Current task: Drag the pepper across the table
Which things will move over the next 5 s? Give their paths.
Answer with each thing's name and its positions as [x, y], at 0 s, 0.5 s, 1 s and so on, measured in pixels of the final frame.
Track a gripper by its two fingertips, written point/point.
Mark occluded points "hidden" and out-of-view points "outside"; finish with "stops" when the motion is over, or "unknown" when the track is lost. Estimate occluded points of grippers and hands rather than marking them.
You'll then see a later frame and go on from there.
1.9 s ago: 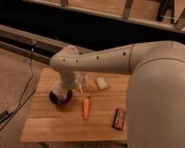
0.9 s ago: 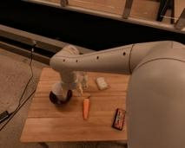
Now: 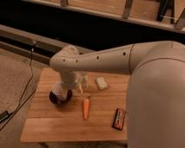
robot's right gripper: [65, 99]/[83, 97] [65, 99]/[83, 97] [65, 99]/[83, 97] [64, 99]/[82, 98] [68, 103]/[85, 103] [73, 107]/[89, 105] [71, 109]/[87, 106] [72, 111]/[88, 108] [73, 114]/[90, 112] [75, 117]/[91, 116] [76, 118]/[91, 117]

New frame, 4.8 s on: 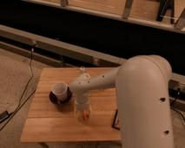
orange pepper: [86, 109] [86, 109] [85, 109] [84, 112] [82, 115] [79, 122] [75, 130] [72, 136] [68, 141] [63, 145] hidden
robot's right gripper: [75, 118]/[91, 117] [79, 118]/[90, 117] [85, 117]/[86, 117] [84, 119]/[85, 119] [82, 124]/[84, 124] [78, 134]/[79, 133] [75, 140]/[76, 140] [72, 145]/[73, 145] outside outside outside

